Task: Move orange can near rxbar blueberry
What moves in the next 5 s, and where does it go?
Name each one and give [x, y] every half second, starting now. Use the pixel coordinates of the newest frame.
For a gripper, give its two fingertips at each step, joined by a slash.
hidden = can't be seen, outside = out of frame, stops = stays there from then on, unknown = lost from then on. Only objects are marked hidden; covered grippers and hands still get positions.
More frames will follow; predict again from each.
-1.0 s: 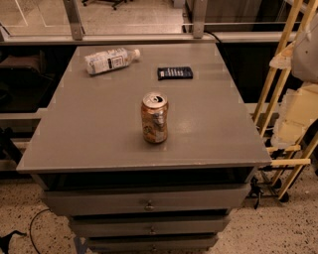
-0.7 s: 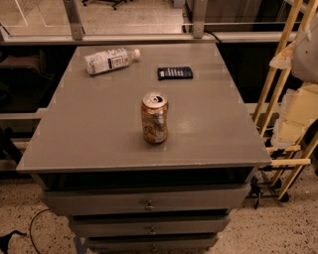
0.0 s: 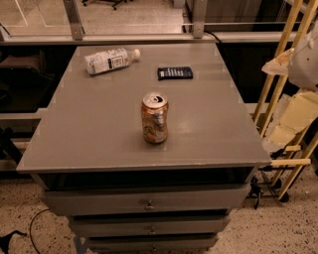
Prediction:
orange can: [155, 118] [155, 118] [155, 118] [155, 118] [155, 118] [154, 119] [153, 121] [156, 121] [168, 116] [203, 100] [212, 93]
robot gripper: [263, 69]/[266, 148] [237, 83]/[239, 153] [212, 84]/[213, 150] [188, 80]/[188, 145] [173, 83]/[173, 147] [163, 88]/[162, 146] [155, 96]/[152, 138] [153, 99]/[148, 130] [165, 94]/[160, 121] [201, 80]/[194, 105] [211, 73]/[203, 97]

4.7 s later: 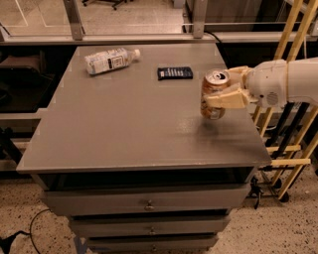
orange can: [215, 94] [211, 92] [204, 83] [199, 75] [194, 71] [189, 69] [187, 69] [186, 70] [184, 70] [182, 71] [181, 72]
robot gripper: [213, 75]/[205, 99] [210, 72]/[202, 96] [203, 64]/[195, 86] [197, 57]/[189, 76] [193, 54]/[184, 71] [188, 53]/[180, 69] [186, 54]/[178, 68] [185, 55]/[177, 69] [183, 55]/[175, 70] [181, 55]/[172, 74] [179, 52]/[168, 82]

